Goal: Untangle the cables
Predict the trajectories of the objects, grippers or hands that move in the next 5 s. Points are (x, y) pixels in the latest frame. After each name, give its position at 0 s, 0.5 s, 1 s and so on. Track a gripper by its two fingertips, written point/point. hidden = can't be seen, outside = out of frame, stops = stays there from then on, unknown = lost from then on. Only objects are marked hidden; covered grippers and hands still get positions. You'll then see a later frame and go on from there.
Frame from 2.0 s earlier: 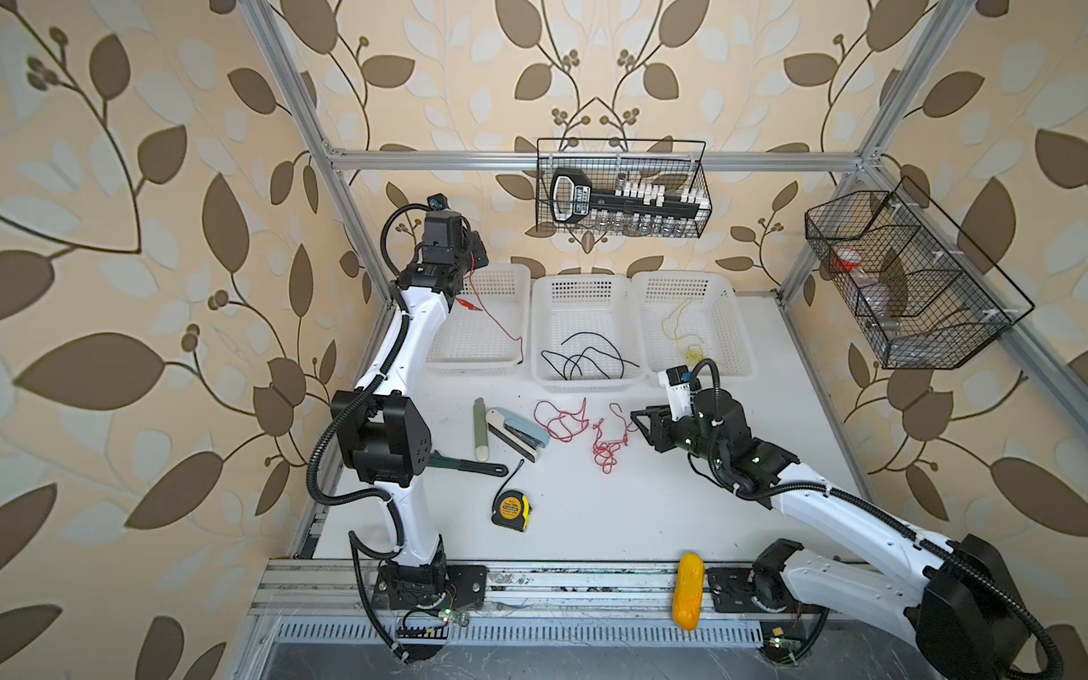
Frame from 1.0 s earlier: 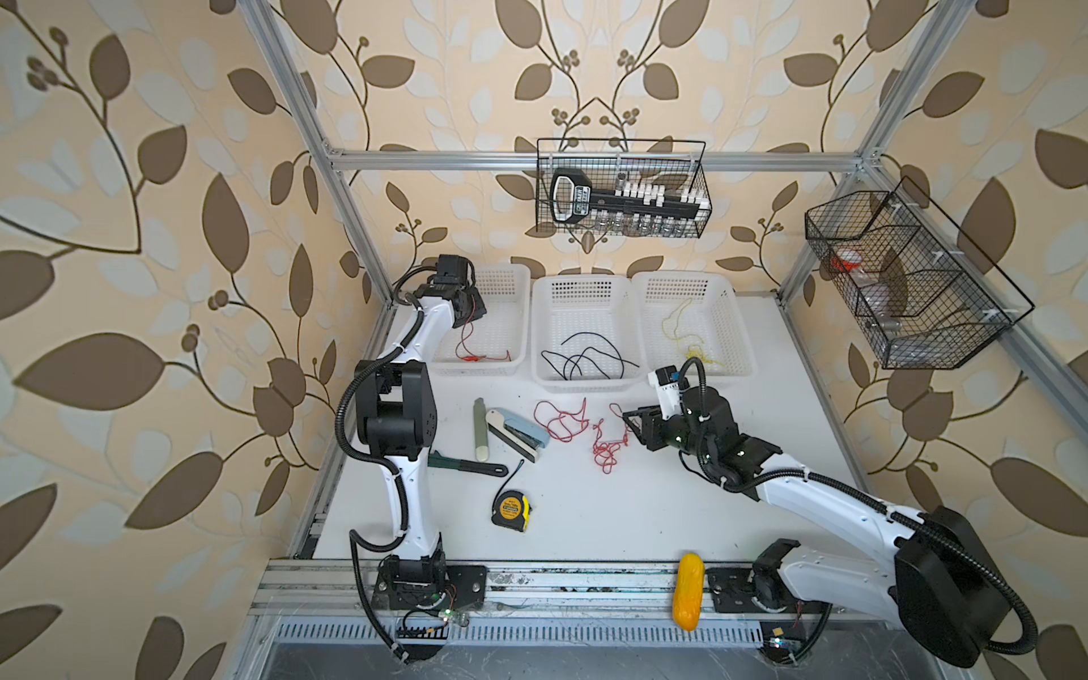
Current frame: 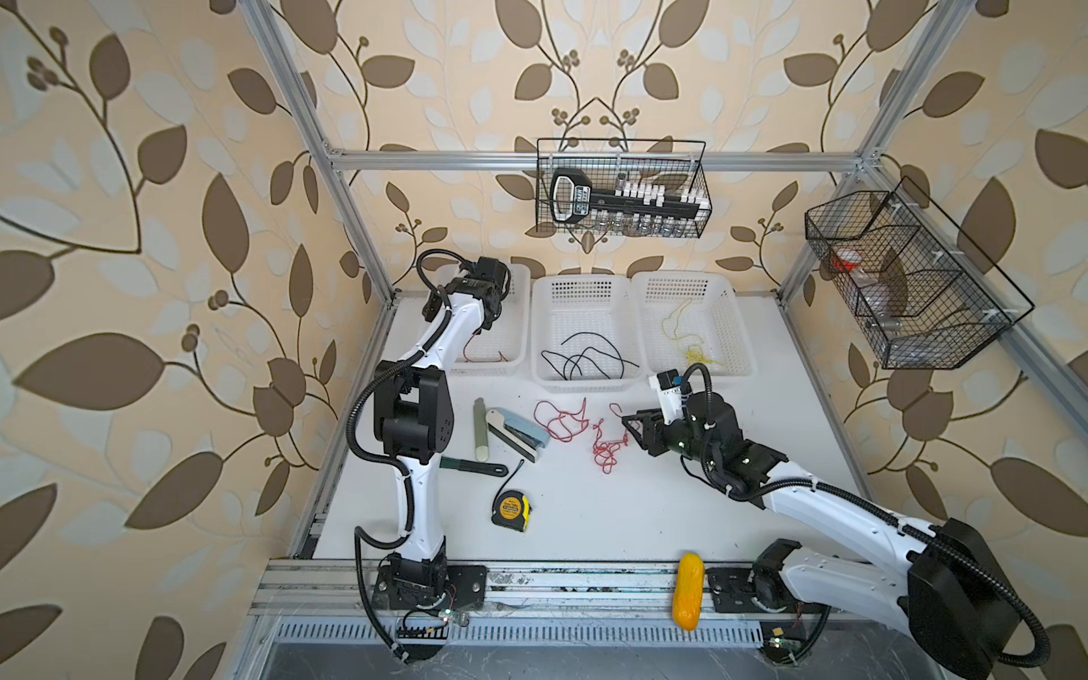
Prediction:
red cable with alligator clips: (478, 350) (479, 350) (481, 352) (483, 354) (486, 354) (495, 354) (500, 354) (502, 350) stops
left gripper: (483, 331)/(478, 330) (484, 333)/(479, 331) (481, 344)/(475, 342) (477, 349)/(471, 346) (483, 342)/(473, 338) (510, 349)/(485, 346) (511, 357)/(481, 352) (508, 357)/(477, 350) (505, 360)/(479, 348) (498, 339)/(492, 314) (506, 342)/(506, 314)
right gripper: (636, 437)/(622, 416) (634, 437)/(620, 416) (628, 438)/(615, 418) (615, 432)/(600, 411) (596, 416)/(579, 394) (576, 406)/(559, 384) (544, 380)/(527, 358) (530, 364)/(515, 343) (533, 354)/(518, 334) (529, 355)/(516, 335) (548, 344)/(534, 324)

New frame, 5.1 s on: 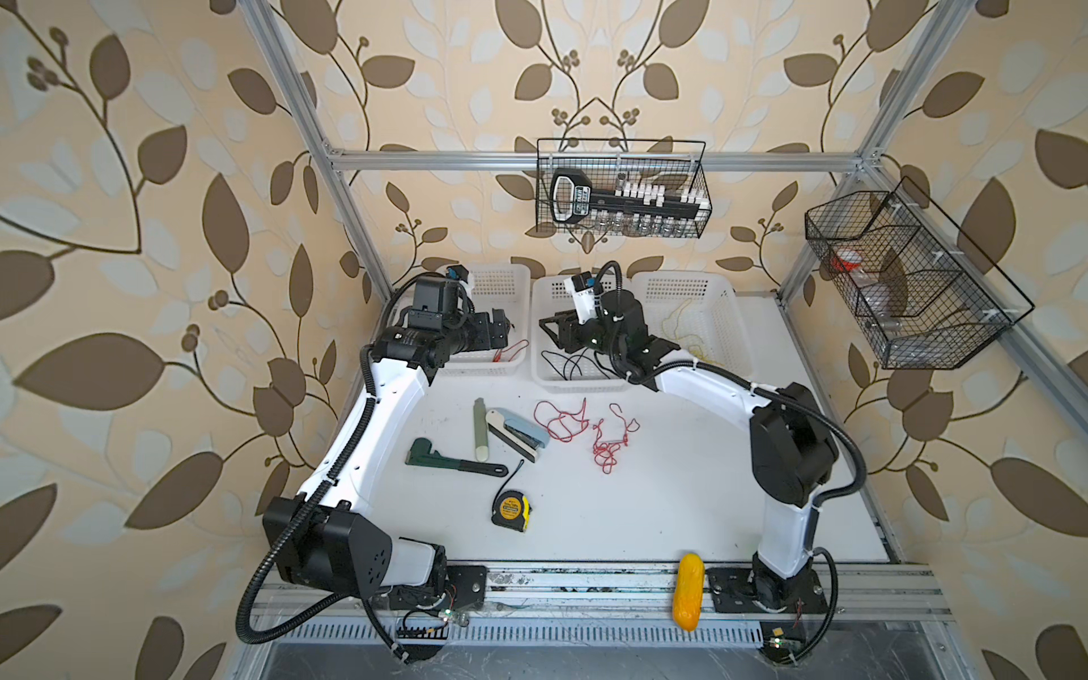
kinked red cable: (610, 439) (610, 439) (610, 439) (612, 440) (616, 439) (621, 427) (622, 423) (616, 427) (611, 427) (604, 425) (592, 417)
left gripper: (508, 343)/(508, 316) (564, 394)/(569, 367) (585, 435)/(593, 406) (583, 434)/(592, 404) (582, 435)/(591, 405) (597, 439)/(606, 408) (609, 439)/(618, 413) (610, 431)/(615, 418) (605, 427)/(608, 420) (596, 423)/(599, 416) (581, 413)/(584, 406)
right gripper: (552, 342)/(539, 321) (610, 415)/(597, 393) (632, 441)/(620, 421) (631, 447)/(621, 427) (634, 441)/(629, 426) (644, 418)/(640, 411) (647, 408)/(644, 402) (643, 409)/(639, 403) (640, 410)/(636, 403) (646, 421)/(638, 403) (654, 440)/(639, 407)

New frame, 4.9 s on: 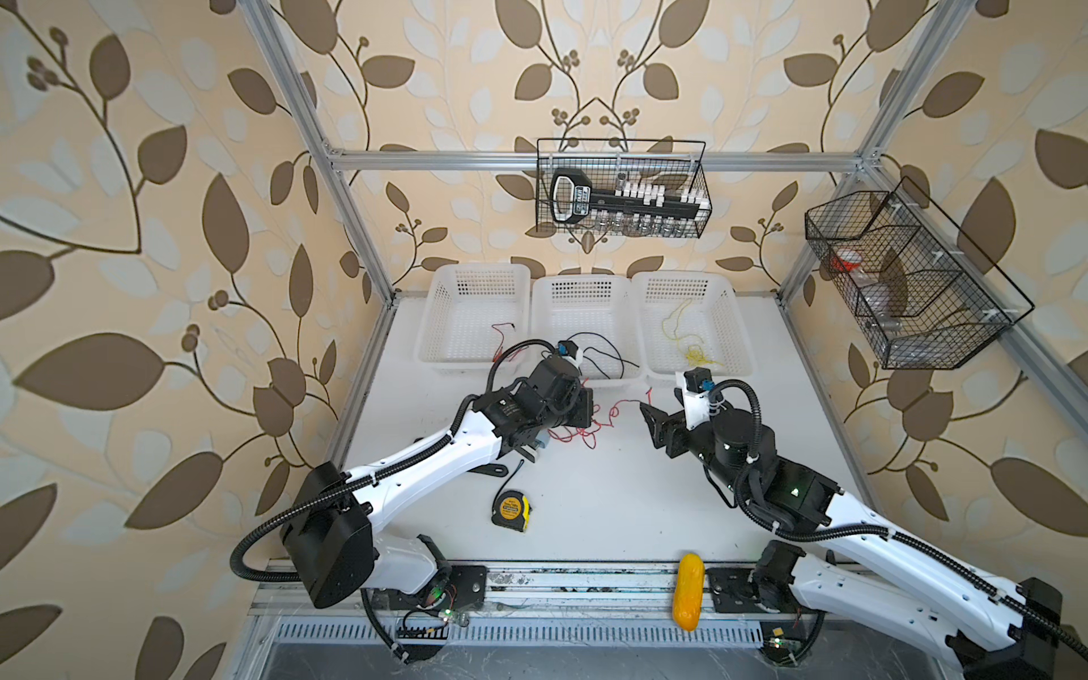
kinked red cable: (598, 423) (573, 401) (508, 342) (483, 341) stops
looped red cable: (563, 420) (563, 420) (563, 420) (563, 420) (563, 420) (563, 420) (563, 420) (565, 420) (574, 418) (594, 413) (598, 413)
left gripper: (588, 418)/(592, 411) (561, 399)/(563, 393) (496, 342)/(495, 335) (462, 343)/(467, 333) (451, 362)/(483, 332) (476, 372)/(500, 346) (511, 414)/(526, 386) (515, 417)/(528, 389) (521, 422)/(534, 393) (552, 426)/(568, 401) (588, 427)/(605, 403)
right gripper: (655, 435)/(641, 403) (651, 454)/(632, 416) (644, 457)/(626, 422) (636, 458)/(618, 425) (621, 459)/(605, 429) (597, 449)/(584, 422) (578, 439)/(569, 414) (581, 440)/(576, 420) (594, 432)/(590, 418) (617, 414)/(615, 404) (620, 412)/(619, 401)

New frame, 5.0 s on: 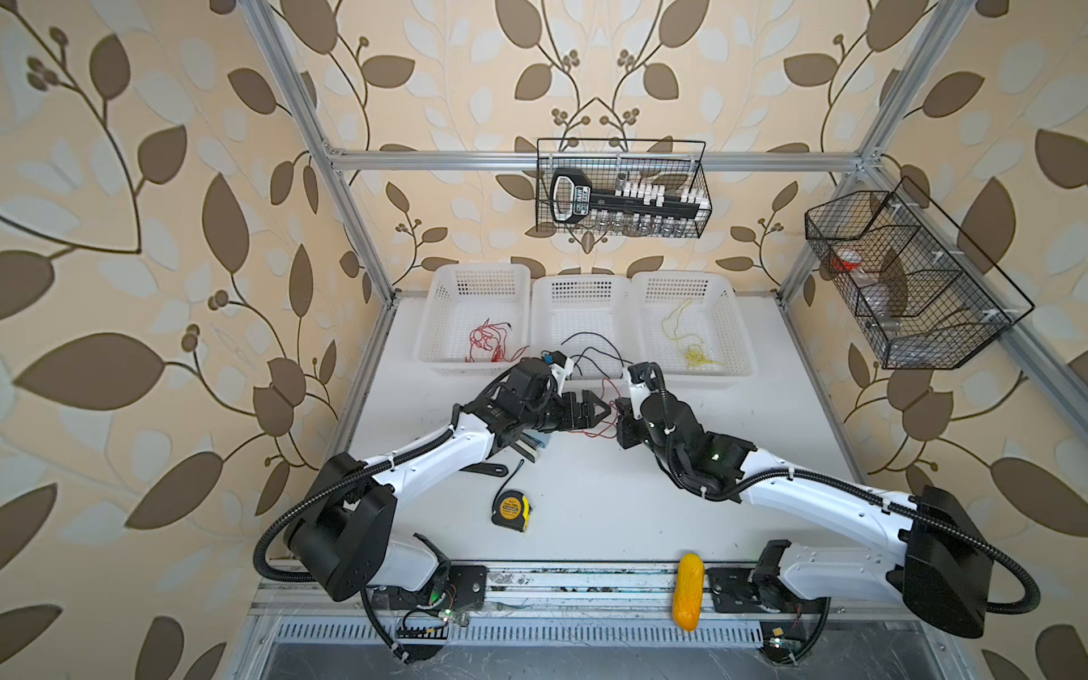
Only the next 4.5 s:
looped red cable: (598, 413) (598, 413) (597, 416) (546, 380) (498, 341) (483, 335) stops
left gripper: (590, 427)/(607, 403) (604, 413)/(605, 408) (596, 416)/(598, 411) (547, 388)/(547, 382) (501, 350)/(499, 344) (478, 337)/(486, 325) (467, 350)/(497, 322) (452, 378)/(476, 354) (435, 419)/(465, 406) (442, 413)/(471, 401)
right gripper: (620, 411)/(619, 401) (620, 411)/(619, 401) (622, 432)/(617, 404) (633, 438)/(623, 406) (636, 442)/(624, 412) (636, 446)/(624, 415) (637, 447)/(625, 416) (659, 436)/(656, 403) (697, 420)/(703, 393) (714, 427)/(724, 399)

